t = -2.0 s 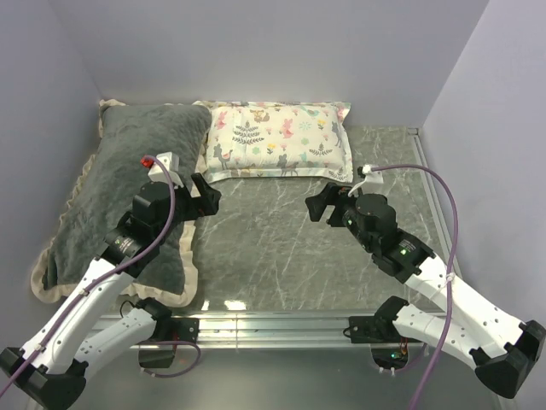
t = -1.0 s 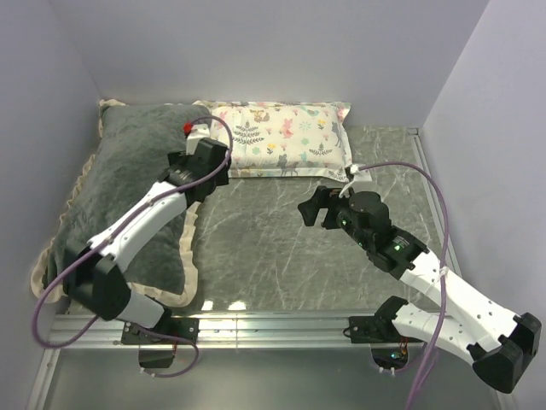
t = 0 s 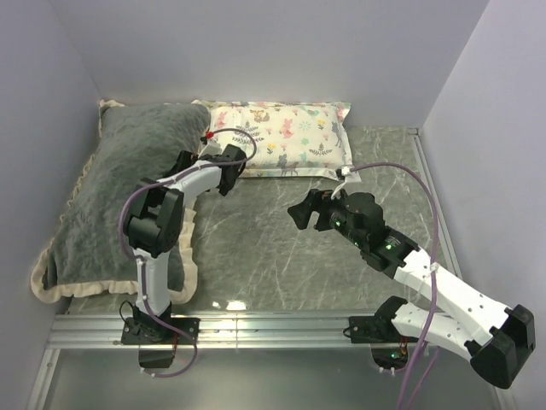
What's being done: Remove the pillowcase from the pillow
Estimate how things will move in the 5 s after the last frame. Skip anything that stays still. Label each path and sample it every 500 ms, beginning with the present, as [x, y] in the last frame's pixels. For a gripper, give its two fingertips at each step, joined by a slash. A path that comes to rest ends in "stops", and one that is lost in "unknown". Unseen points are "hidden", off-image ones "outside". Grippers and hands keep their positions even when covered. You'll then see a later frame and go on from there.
grey and white ruffled pillowcase: [132, 203] [141, 189] [167, 165] [204, 155] [224, 181] [225, 189] [215, 185] [213, 188] [209, 192] [196, 180] [214, 170]
robot's left gripper: [164, 179]/[185, 184] [166, 156]/[166, 156] [159, 119]/[159, 119] [196, 105]/[196, 105] [225, 145]/[225, 145] [226, 154]/[226, 154] [214, 148]/[214, 148] [215, 151]/[215, 151] [211, 154]/[211, 154] [186, 134]/[186, 134] [207, 128]/[210, 127]
robot's right gripper: [289, 208]/[313, 206] [285, 211]/[309, 208] [282, 213]/[305, 210] [282, 195]/[306, 193] [297, 160]/[325, 160] [322, 164]/[322, 164] [305, 177]/[319, 176] [298, 172]/[311, 173] [302, 169]/[312, 170] [321, 167]/[321, 167] [289, 206]/[289, 206]

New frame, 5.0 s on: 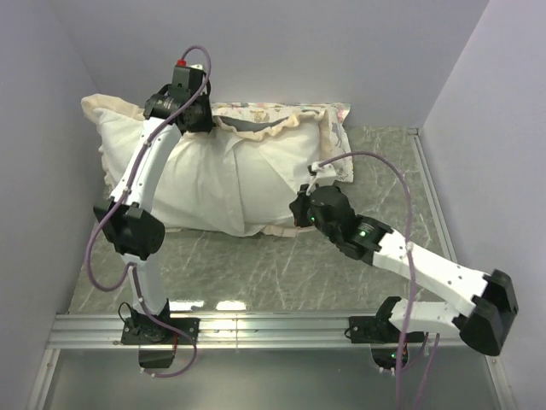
grey and white ruffled pillowcase: [213, 169] [217, 179] [217, 180] [217, 179] [218, 178] [222, 175] [223, 174] [219, 181] [218, 182] [218, 182] [220, 178]
robot's left gripper: [208, 127]/[210, 126] [211, 121]/[237, 118] [246, 188]/[275, 189] [268, 189]/[268, 189] [265, 184]/[265, 184] [245, 166]/[245, 166] [230, 158]/[230, 158] [241, 173]/[261, 170] [275, 214]/[305, 210] [287, 205]/[287, 205] [279, 188]/[279, 188]
robot's right gripper: [290, 205]/[290, 205] [283, 192]/[283, 192] [288, 190]/[288, 190] [273, 201]/[290, 201] [297, 215]/[297, 215] [308, 207]/[308, 207] [309, 207]/[309, 207] [311, 223]/[311, 223] [311, 223]/[311, 223] [312, 223]/[312, 223] [312, 218]/[312, 218]

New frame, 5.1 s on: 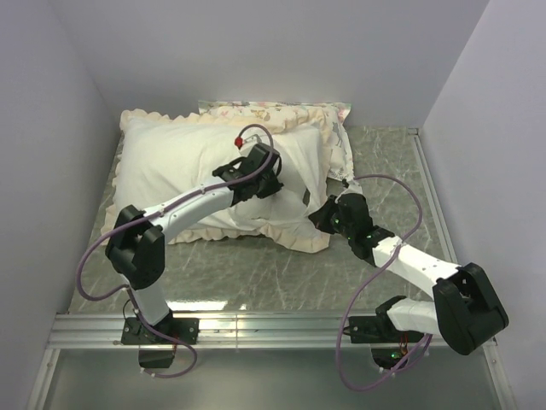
grey and white ruffled pillowcase: [220, 177] [220, 174] [219, 173] [217, 180] [211, 190] [211, 195] [205, 199] [211, 202] [222, 203] stops
plain white pillow: [218, 174] [215, 171] [212, 166] [214, 176] [211, 187] [210, 191] [214, 193] [229, 187] [242, 193] stops
robot's left gripper: [278, 186]/[278, 186] [266, 174]/[266, 174] [255, 156]/[255, 156] [252, 180]/[252, 180] [259, 207]/[259, 207] [249, 214]/[249, 214] [241, 212]/[241, 212] [269, 184]/[269, 184] [309, 190]/[324, 186] [247, 177]/[271, 168] [211, 193]/[235, 185]
robot's right gripper: [311, 217]/[311, 217] [309, 215]/[309, 215] [305, 216]/[305, 216] [299, 213]/[311, 216] [286, 199]/[310, 197] [314, 181]/[314, 181] [311, 178]/[311, 178] [313, 168]/[330, 174] [329, 176]/[349, 180] [302, 206]/[326, 206] [303, 188]/[331, 187]

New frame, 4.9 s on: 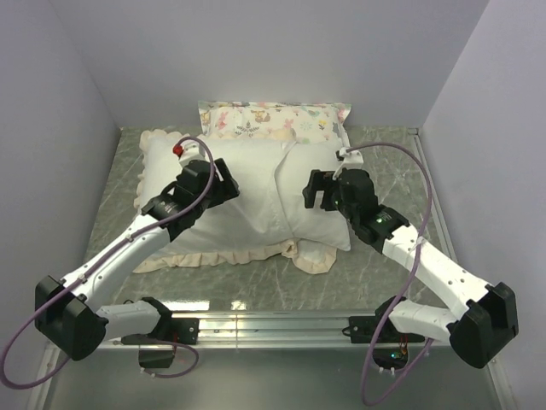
grey and white ruffled pillowcase: [222, 203] [220, 204] [221, 201] [243, 208] [241, 212] [240, 212] [238, 212] [236, 197] [244, 214] [247, 214] [246, 207]
plain white pillow: [243, 195] [243, 195] [251, 193] [274, 197] [270, 205] [268, 206] [268, 205] [279, 187] [283, 209] [286, 209] [288, 205]
robot's left gripper: [212, 193]/[236, 185] [218, 193]/[224, 191] [190, 173]/[190, 173] [155, 175]/[155, 175] [189, 162]/[209, 152] [235, 157]/[254, 153] [243, 159]/[243, 159] [182, 146]/[182, 146] [186, 164]/[204, 155] [219, 210]/[240, 206] [196, 194]/[196, 194]
robot's right gripper: [304, 191]/[331, 190] [298, 190]/[310, 189] [315, 179]/[315, 179] [348, 174]/[348, 174] [331, 187]/[355, 189] [308, 167]/[334, 169] [319, 170]/[319, 170] [335, 149]/[335, 149] [343, 178]/[343, 178] [343, 174]/[343, 174] [347, 170]/[347, 170]

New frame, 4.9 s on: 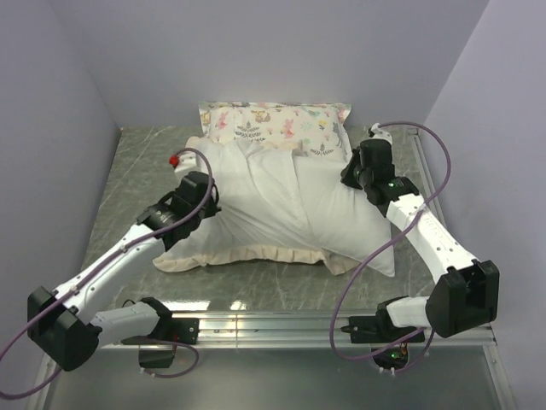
grey and white ruffled pillowcase: [248, 208] [238, 200] [231, 197] [229, 181] [236, 194] [234, 195] [235, 204] [236, 215] stops
plain white pillow: [288, 206] [291, 203] [290, 202] [290, 176] [293, 198] [295, 200] [289, 202] [281, 204] [279, 201] [283, 196] [288, 192]
robot's left gripper: [211, 201]/[211, 201] [167, 196]/[167, 196] [175, 197]/[175, 197] [176, 184]/[176, 184] [213, 231]/[230, 225] [227, 245]/[245, 240] [240, 238]/[240, 238] [241, 154]/[241, 154] [220, 166]/[220, 166] [227, 149]/[255, 142] [281, 185]/[307, 182]
robot's right gripper: [345, 173]/[345, 173] [347, 167]/[347, 167] [341, 167]/[341, 167] [328, 133]/[328, 133] [331, 168]/[335, 169] [321, 178]/[341, 177] [313, 209]/[334, 207] [327, 144]/[354, 143] [297, 185]/[322, 182] [291, 191]/[309, 189] [331, 167]/[356, 172]

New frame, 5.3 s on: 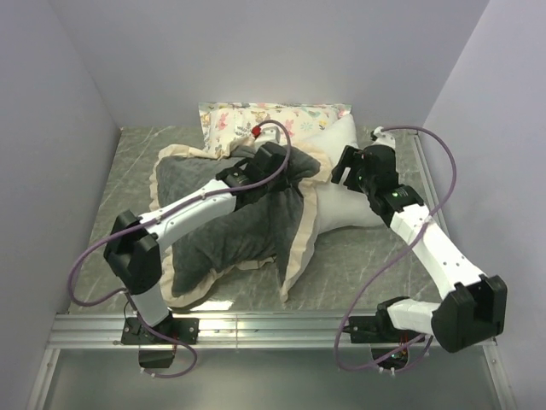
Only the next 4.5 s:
grey and white ruffled pillowcase: [234, 218] [227, 218] [222, 218] [221, 216] [223, 218] [221, 217] [223, 212] [225, 208] [228, 207] [240, 202]
plain white pillow: [290, 190] [289, 190] [288, 189] [291, 188] [303, 191] [302, 191] [300, 190] [299, 189] [302, 188] [316, 185]
animal-print pillow: [276, 140] [276, 140] [276, 140] [275, 139] [275, 141] [276, 141] [276, 141] [276, 141] [277, 141] [288, 139]
robot's left gripper: [285, 180]/[285, 180] [235, 189]/[235, 189] [238, 184]/[238, 184] [226, 176]/[226, 176] [191, 178]/[191, 178] [200, 185]/[200, 185] [203, 176]/[224, 165] [187, 215]/[209, 202] [197, 205]/[197, 205] [161, 197]/[161, 197]
robot's right gripper: [334, 170]/[358, 177] [330, 173]/[353, 180] [296, 185]/[321, 185] [329, 172]/[329, 172] [341, 173]/[341, 173] [302, 179]/[326, 176] [276, 197]/[276, 197] [278, 191]/[278, 191] [283, 186]/[283, 186] [311, 177]/[311, 177]

